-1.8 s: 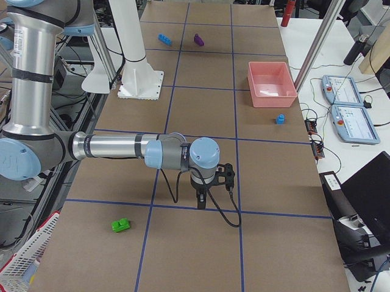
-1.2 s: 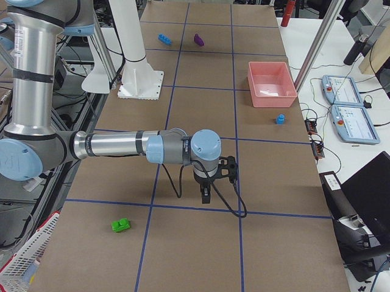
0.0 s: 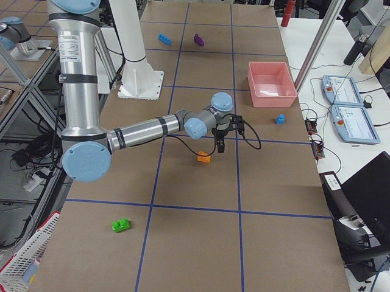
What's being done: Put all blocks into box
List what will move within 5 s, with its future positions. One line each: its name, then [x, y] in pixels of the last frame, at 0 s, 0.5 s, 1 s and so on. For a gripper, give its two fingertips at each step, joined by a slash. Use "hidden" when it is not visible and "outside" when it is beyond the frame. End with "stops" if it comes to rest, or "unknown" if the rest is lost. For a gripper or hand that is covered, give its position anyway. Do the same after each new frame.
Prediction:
orange block: [204, 157] [204, 157] [204, 157] [207, 153] [219, 138] [231, 122] [240, 103] [248, 82] [253, 73] [257, 67] [261, 65]
robot's left gripper: outside/[222, 2] outside/[223, 1] outside/[223, 1] outside/[222, 2] [223, 7]/[219, 11] [217, 20]/[212, 23] [210, 30]/[204, 34] [206, 36]/[198, 40] [202, 38]/[194, 42] [198, 41]/[193, 44] [196, 39]/[193, 41]
robot's right gripper: [217, 137]/[219, 152] [206, 146]/[208, 161] [203, 149]/[204, 164] [202, 154]/[203, 161] [214, 143]/[214, 148] [229, 119]/[230, 125] [241, 92]/[243, 98] [247, 77]/[249, 82] [251, 70]/[253, 75] [254, 65]/[255, 70] [259, 62]/[260, 67]

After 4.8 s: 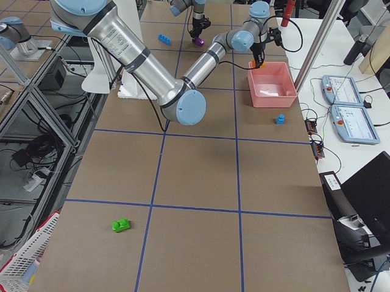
orange block: [259, 64] [264, 67] [269, 70] [274, 72] [270, 80] [266, 88] [266, 88] hidden hidden hidden hidden
purple block: [198, 41] [204, 38] [210, 35] [216, 32] hidden hidden hidden hidden hidden [268, 67] [267, 75]
robot's left gripper: [196, 41]/[194, 42] [196, 39]/[194, 40] [206, 36]/[205, 38] [214, 33]/[213, 35] [225, 30]/[224, 31] [242, 36]/[242, 37] [263, 43]/[265, 44] [271, 54]/[273, 55] [270, 62]/[272, 64] [269, 66]/[270, 68] [266, 68]/[269, 71]
robot's right gripper: [256, 63]/[258, 68] [266, 62]/[268, 66] [275, 67]/[277, 71] [272, 73]/[274, 76] [272, 64]/[277, 74] [274, 58]/[278, 69] [275, 75]/[282, 85] [275, 98]/[284, 109] [274, 109]/[283, 120] [275, 107]/[283, 118] [278, 105]/[284, 115]

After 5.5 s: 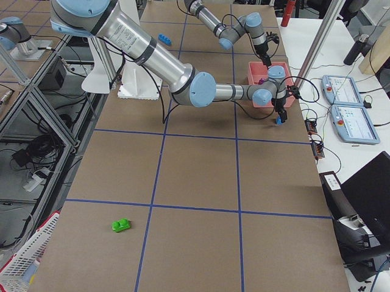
small blue block: [280, 119] [280, 120] [280, 121] [281, 119] [283, 116] [285, 109] [288, 94] [290, 78] [284, 82] [276, 89] [271, 93]
robot's left gripper: [265, 66]/[269, 72] [265, 66]/[269, 71] [266, 65]/[270, 70] [266, 65]/[270, 70] [266, 64]/[270, 70] [266, 64]/[270, 69] [261, 57]/[265, 61] [242, 35]/[242, 41] [221, 21]/[219, 28] [209, 15]/[205, 22] [196, 18]/[190, 24]
robot's right gripper: [277, 112]/[283, 122] [277, 116]/[283, 125] [278, 117]/[281, 123] [277, 118]/[281, 124] [278, 118]/[280, 122] [286, 106]/[288, 110] [296, 82]/[298, 86] [285, 74]/[287, 78] [275, 80]/[277, 83] [272, 77]/[277, 85] [274, 67]/[278, 78]

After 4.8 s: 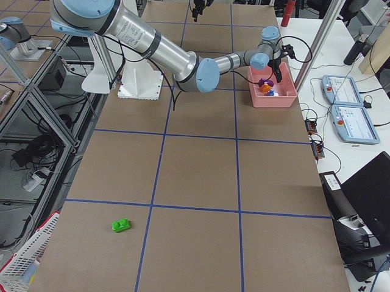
long blue block: hidden hidden [165, 40] [165, 40] [165, 40] [165, 40] [165, 40] [165, 40] [163, 39] [161, 37] [176, 34]
robot's left gripper: [201, 16]/[196, 22] [187, 22]/[180, 27] [174, 28]/[165, 32] [168, 31]/[160, 35] [168, 35]/[160, 39] [168, 36]/[160, 41] [168, 37]/[160, 41] [167, 38]/[161, 41] [165, 41]/[162, 42] [163, 38]/[161, 40] [171, 38]/[168, 40]
robot's right gripper: [274, 72]/[278, 82] [272, 61]/[275, 72] [268, 74]/[272, 87] [266, 85]/[270, 99] [260, 94]/[263, 109] [259, 100]/[263, 115] [259, 102]/[263, 117] [259, 102]/[263, 117] [260, 102]/[265, 118] [260, 111]/[265, 127] [246, 144]/[251, 162]

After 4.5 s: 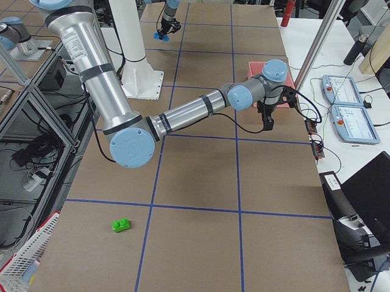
long blue block: [161, 37] [177, 34] [194, 31] [210, 27] [224, 29] [235, 32] [246, 38] [258, 45] [267, 51] [267, 51] [269, 54]
robot's left gripper: [163, 38]/[161, 40] [172, 38]/[170, 40] [191, 36]/[189, 37] [213, 29]/[212, 30] [229, 30]/[229, 31] [234, 33]/[234, 34] [245, 39]/[245, 40] [260, 46]/[260, 47] [268, 51]/[268, 53] [268, 52]/[268, 54] [266, 55]/[267, 57]
robot's right gripper: [260, 113]/[265, 129] [244, 148]/[249, 165] [207, 178]/[211, 196] [177, 187]/[181, 205] [152, 194]/[157, 212] [135, 206]/[140, 225] [129, 210]/[135, 229] [125, 213]/[130, 231] [122, 216]/[126, 231] [124, 220]/[126, 227] [114, 213]/[116, 220]

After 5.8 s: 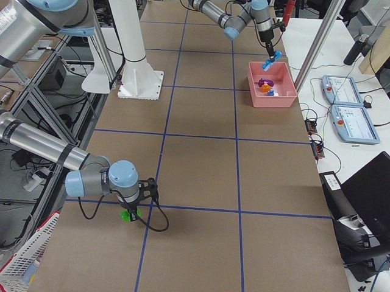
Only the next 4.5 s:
orange block: [266, 88] [268, 90] [270, 92] [271, 92] [271, 92] [273, 92] [275, 92] stops
long blue block: [272, 60] [268, 72] [263, 83] stops
green block: [130, 215] [167, 205] [203, 195] [236, 149] [269, 92] [269, 87] [264, 90] [259, 92] stops
robot's left gripper: [272, 60]/[273, 63] [272, 54]/[274, 59] [265, 44]/[268, 49] [255, 27]/[258, 33] [245, 16]/[246, 23] [239, 11]/[237, 19] [239, 8]/[237, 16] [239, 9]/[237, 16] [239, 8]/[237, 16] [237, 5]/[235, 12]
robot's right gripper: [134, 208]/[136, 216] [163, 203]/[165, 210] [213, 185]/[216, 192] [265, 130]/[269, 136] [276, 80]/[278, 85] [278, 62]/[280, 66] [271, 68]/[273, 72] [271, 58]/[276, 68] [275, 52]/[279, 63] [269, 82]/[278, 93]

